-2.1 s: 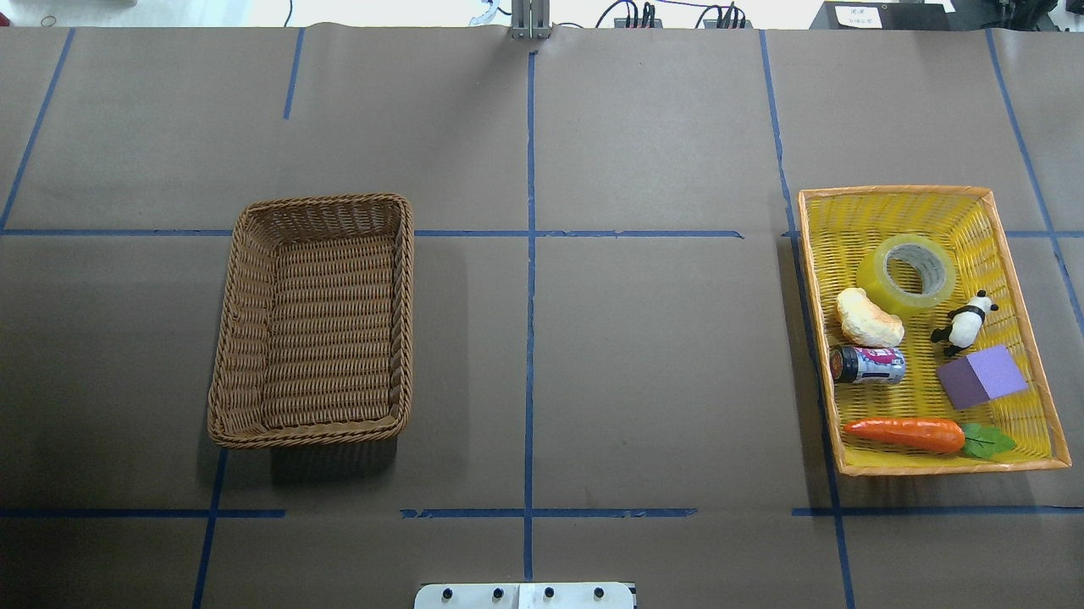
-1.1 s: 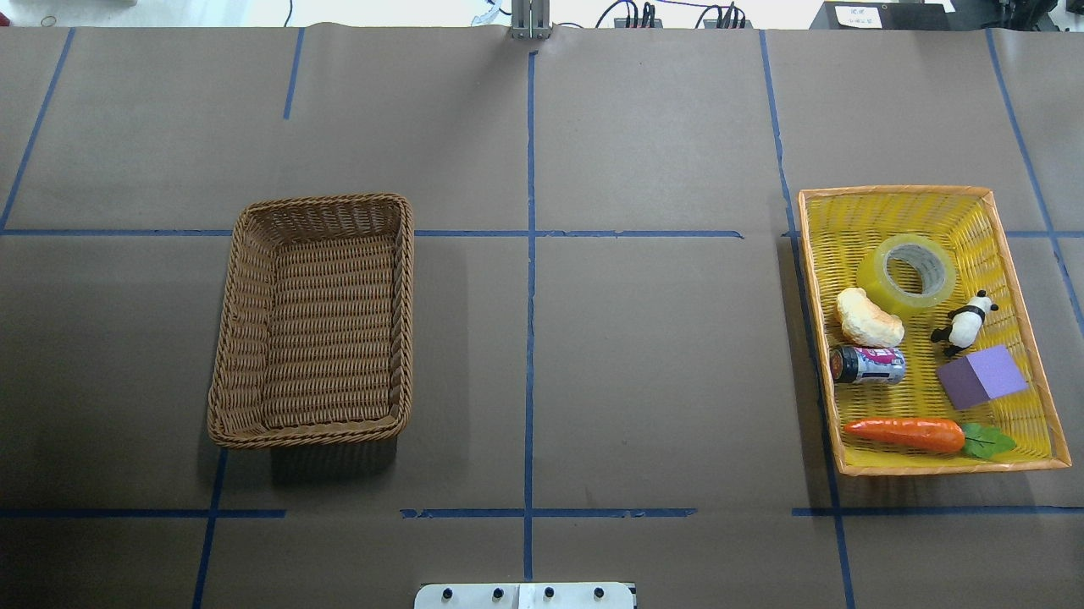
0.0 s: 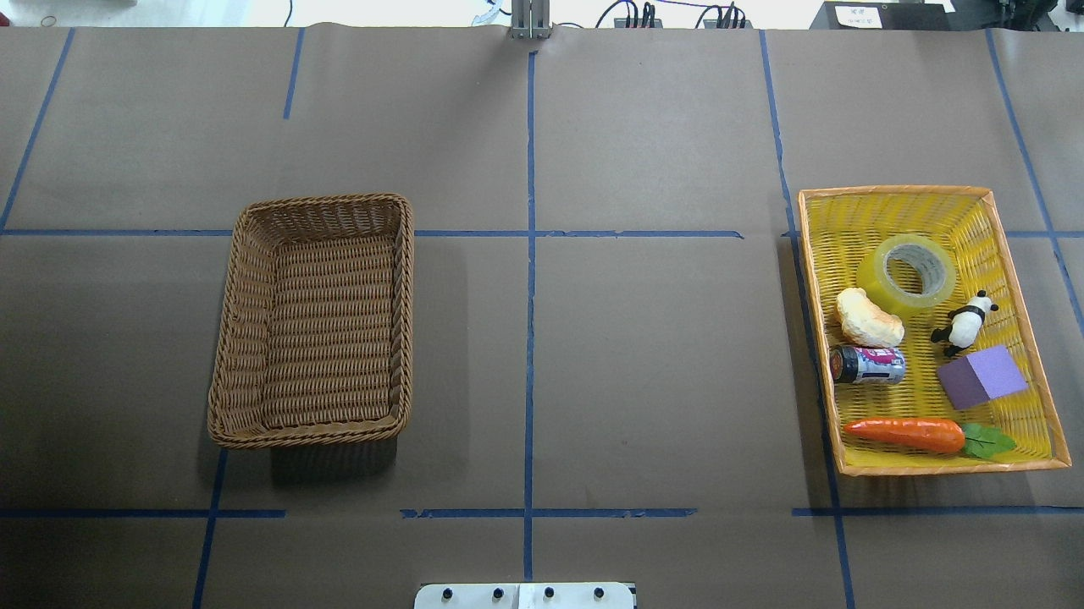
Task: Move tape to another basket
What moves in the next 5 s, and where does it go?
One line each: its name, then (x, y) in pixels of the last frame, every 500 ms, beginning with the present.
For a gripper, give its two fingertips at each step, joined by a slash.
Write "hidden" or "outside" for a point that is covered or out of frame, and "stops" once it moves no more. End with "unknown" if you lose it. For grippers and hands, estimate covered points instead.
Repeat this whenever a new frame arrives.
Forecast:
yellow tape roll: (906, 276) (906, 276) (906, 276) (906, 276) (906, 276) (906, 276) (906, 276) (906, 276) (902, 271) (894, 258) (876, 228)
robot's right gripper: outside (1080, 154)/outside (969, 177)/(1030, 172) (907, 212)/(965, 205) (899, 236)/(955, 228) (898, 255)/(954, 248) (900, 258)/(954, 251) (903, 260)/(956, 253) (911, 265)/(948, 260) (918, 262)/(930, 260) (914, 233)/(927, 231)

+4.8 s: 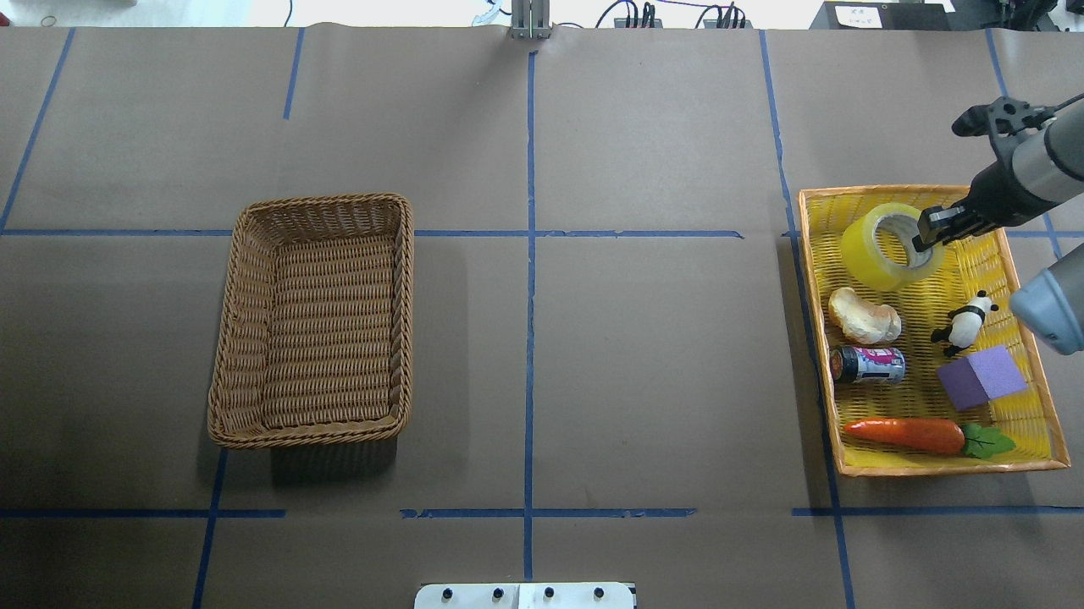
yellow tape roll: (889, 247) (857, 200) (789, 169) (710, 170) (628, 196) (592, 245) (546, 307) (511, 354) (508, 361) (505, 370) (501, 373)
robot's left gripper: outside outside outside outside/(36, 125) (133, 203)/(180, 178) (237, 244)/(267, 202) (319, 254)/(323, 187) (409, 291)/(398, 208) (467, 338)/(459, 253) (479, 342)/(471, 257) (486, 356)/(479, 271)
robot's right gripper: (914, 246)/(927, 245) (894, 210)/(907, 210) (810, 182)/(822, 186) (727, 189)/(738, 196) (646, 219)/(654, 228) (609, 258)/(614, 269) (559, 339)/(565, 348) (531, 377)/(537, 386) (528, 382)/(534, 390) (525, 390)/(531, 399) (520, 395)/(527, 403)

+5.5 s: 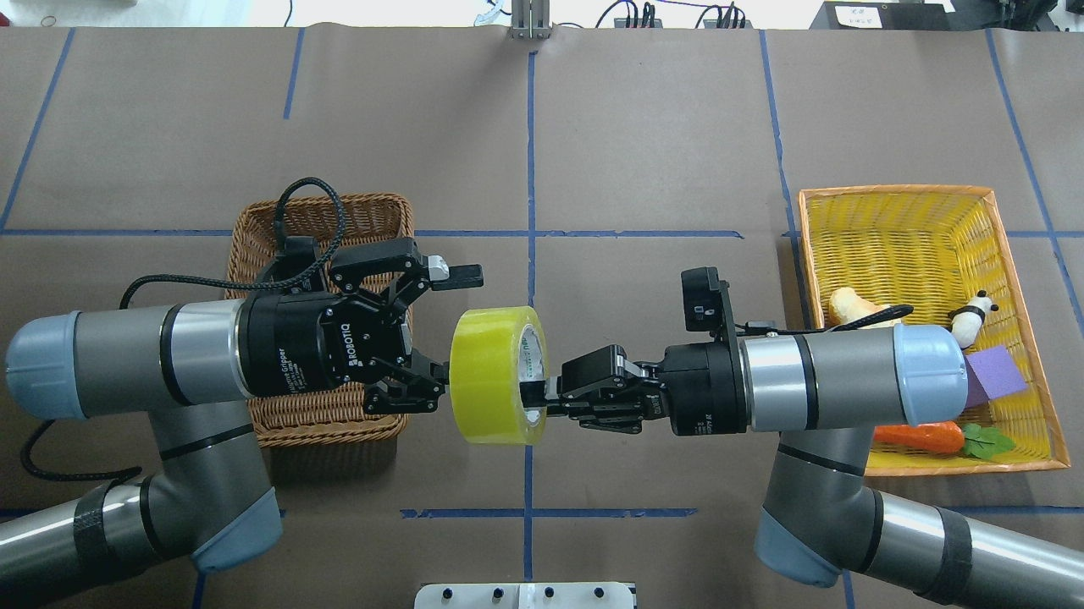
yellow tape roll: (498, 376) (488, 367) (479, 366) (427, 328) (382, 303) (351, 301) (320, 305) (311, 316) (318, 326) stops
robot's left gripper: (491, 363)/(485, 280) (504, 335)/(501, 296) (501, 328)/(499, 306) (449, 291)/(449, 272) (408, 278)/(415, 263) (383, 276)/(394, 266) (354, 285)/(367, 280) (334, 311)/(348, 309) (315, 320)/(358, 315) (233, 271)/(303, 275) (81, 179)/(149, 189)
robot's right gripper: (519, 396)/(525, 405) (516, 397)/(526, 411) (521, 384)/(545, 419) (549, 326)/(579, 366) (621, 229)/(666, 263) (696, 182)/(752, 198) (803, 174)/(864, 164) (868, 172)/(929, 155) (908, 165)/(968, 148) (1000, 172)/(1059, 149) outside

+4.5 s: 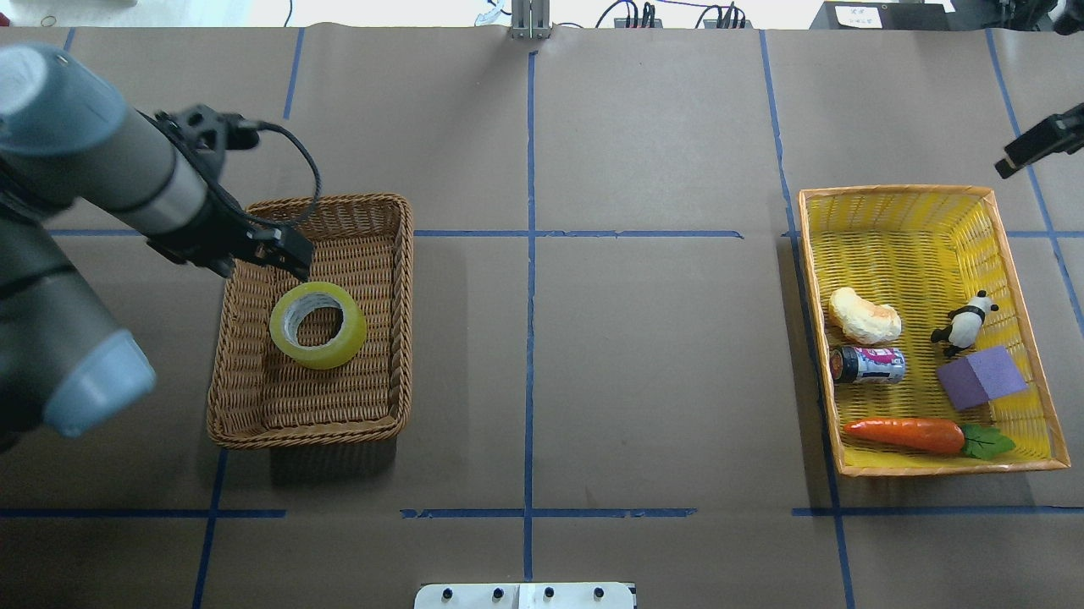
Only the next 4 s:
robot's left gripper: (230, 269)/(300, 273) (78, 178)/(146, 188) outside outside outside outside outside stops
robot's right gripper: (1002, 172)/(1061, 150) outside outside outside outside outside outside stops

